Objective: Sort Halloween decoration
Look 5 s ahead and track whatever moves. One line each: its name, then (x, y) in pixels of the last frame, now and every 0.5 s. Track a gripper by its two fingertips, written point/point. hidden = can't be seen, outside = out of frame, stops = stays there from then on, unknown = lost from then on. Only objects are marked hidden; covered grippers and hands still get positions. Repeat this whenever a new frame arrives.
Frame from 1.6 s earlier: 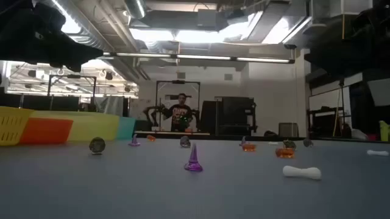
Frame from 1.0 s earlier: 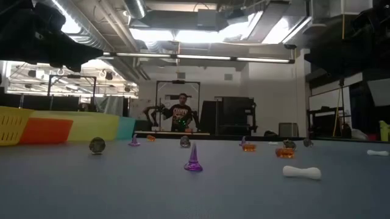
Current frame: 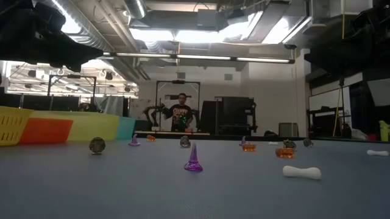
dark translucent skull: (308, 143) (308, 143) (308, 143) (308, 143) (308, 143) (308, 143) (308, 143) (308, 143) hidden hidden (288, 132)
robot's right gripper: (317, 51)/(306, 59) (317, 51)/(306, 59) (317, 50)/(306, 59) (317, 47)/(306, 60) (310, 41)/(303, 53) (292, 75)/(298, 77) (292, 115)/(300, 115) (302, 139)/(308, 138) (307, 147)/(312, 146) (306, 146)/(308, 146) (284, 133)/(286, 134)

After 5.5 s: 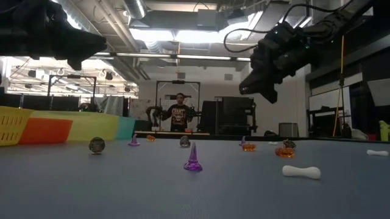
dark translucent skull: (244, 89) (238, 80) (230, 61) (224, 43) (225, 41) (227, 41) (226, 40) (225, 38) stops
robot's left gripper: (108, 44)/(105, 39) (124, 38)/(122, 33) (164, 32)/(165, 30) (210, 31)/(211, 29) (229, 30)/(231, 33) (227, 32)/(231, 35) (226, 34)/(230, 37) (227, 34)/(230, 37) (227, 31)/(231, 34) (227, 33)/(230, 36) (227, 34)/(229, 36)
robot's right gripper: (240, 87)/(241, 91) (236, 81)/(237, 85) (226, 56)/(225, 62) (223, 40)/(221, 46) (224, 40)/(223, 47) (226, 40)/(224, 47) (225, 37)/(223, 44) (223, 32)/(222, 39) stops

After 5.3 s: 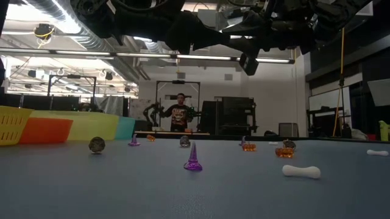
robot's right gripper: (222, 34)/(221, 41) (222, 34)/(221, 41) (223, 29)/(220, 45) (223, 28)/(220, 46) (224, 30)/(221, 47) (228, 26)/(223, 44) (227, 29)/(223, 45) (225, 35)/(224, 40) stops

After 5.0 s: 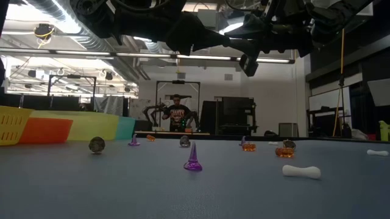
robot's left gripper: (226, 36)/(228, 38) (226, 36)/(228, 37) (224, 38)/(226, 40) (204, 44)/(207, 47) (171, 63)/(174, 67) (140, 95)/(142, 99) (132, 104)/(134, 108) (130, 103)/(136, 110) (146, 109)/(153, 113) (189, 101)/(195, 98) (215, 71)/(220, 67)
robot's right gripper: (225, 35)/(224, 40) (224, 30)/(223, 36) (229, 21)/(227, 26) (229, 21)/(227, 26) (229, 21)/(227, 26) (229, 21)/(227, 26) (229, 21)/(227, 26) (230, 20)/(228, 25) outside (249, 35)/(248, 39) (246, 53)/(246, 56)

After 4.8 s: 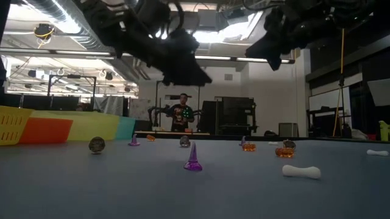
robot's left gripper: (207, 83)/(212, 79) (224, 83)/(230, 80) (250, 107)/(258, 106) (241, 126)/(249, 126) (243, 126)/(250, 127) (243, 141)/(250, 142) (241, 142)/(249, 144) (242, 143)/(247, 144) stops

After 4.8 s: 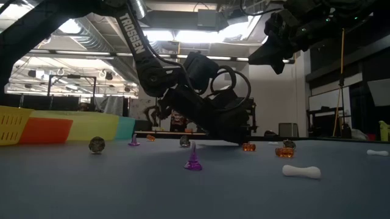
robot's left gripper: (245, 143)/(245, 144) (245, 142)/(245, 142) (240, 125)/(241, 125) (204, 97)/(204, 97) (131, 104)/(131, 104) (105, 103)/(105, 103) (105, 102)/(105, 104) (144, 104)/(148, 107) (162, 110)/(167, 110) (155, 128)/(160, 130) (149, 133)/(155, 134)

